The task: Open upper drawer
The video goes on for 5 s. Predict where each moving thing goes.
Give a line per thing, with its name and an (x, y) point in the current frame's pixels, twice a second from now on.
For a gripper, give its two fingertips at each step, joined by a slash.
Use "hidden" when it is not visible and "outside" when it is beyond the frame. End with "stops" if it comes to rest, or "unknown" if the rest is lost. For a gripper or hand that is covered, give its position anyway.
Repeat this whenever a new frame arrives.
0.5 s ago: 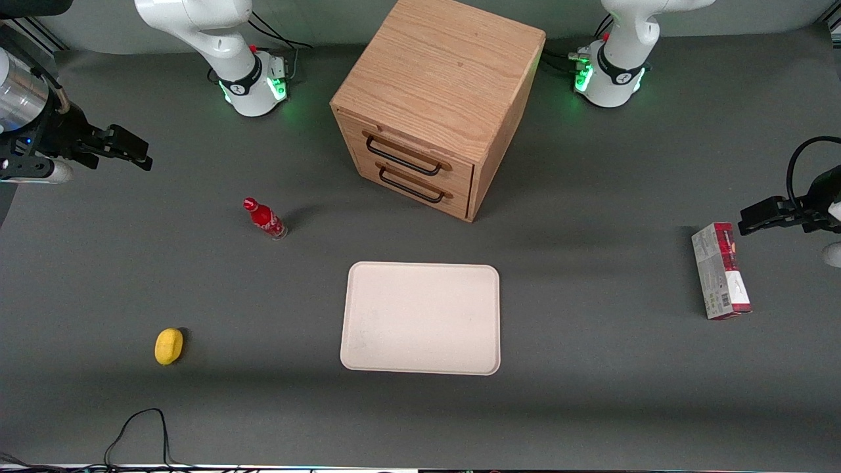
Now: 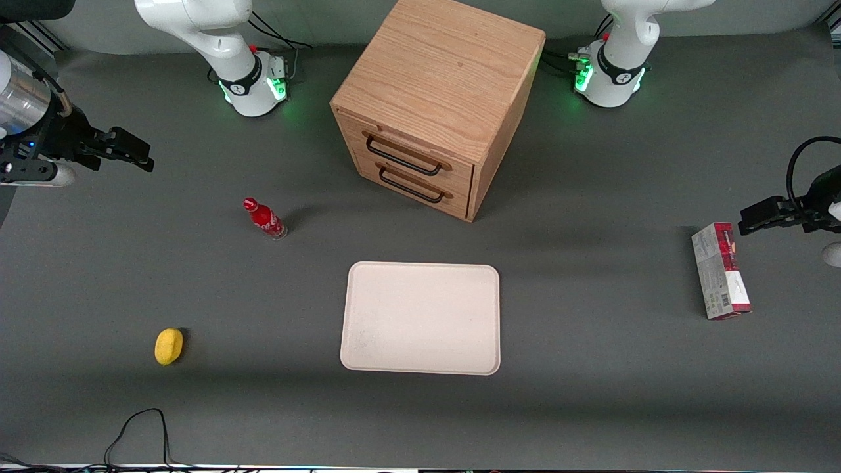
wooden upper drawer with black handle: (430, 114) (430, 114) (430, 114) (430, 114) (430, 114) (429, 115) (427, 120) (417, 138) (398, 172) (381, 203) (378, 206)
left gripper: (152, 171)/(152, 160) (235, 147)/(231, 135) (317, 124)/(309, 110) (384, 118)/(373, 104) (408, 146)/(398, 132) (407, 162)/(401, 149) (402, 168)/(398, 157) (387, 189)/(383, 179) (361, 227)/(356, 214) (335, 261)/(327, 246) (304, 264)/(293, 250)

